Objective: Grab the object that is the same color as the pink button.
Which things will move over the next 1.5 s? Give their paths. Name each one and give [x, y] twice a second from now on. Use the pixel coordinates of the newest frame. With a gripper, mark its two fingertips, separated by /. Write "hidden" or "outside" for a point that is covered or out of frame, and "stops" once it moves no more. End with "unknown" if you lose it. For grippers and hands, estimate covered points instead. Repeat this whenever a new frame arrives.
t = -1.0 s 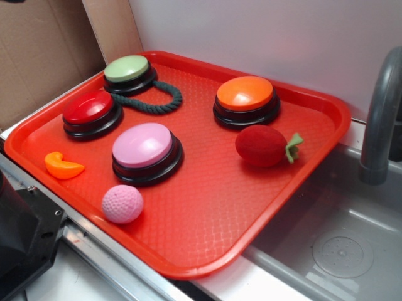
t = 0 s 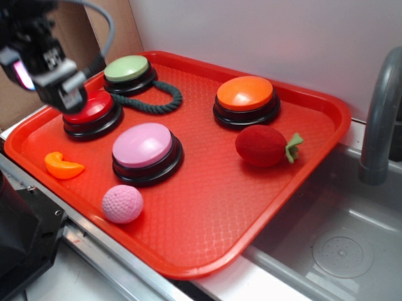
robot's right gripper: [43, 87]/[76, 102] [88, 151]/[124, 172] [101, 185]/[137, 210] [103, 201]/[139, 226]

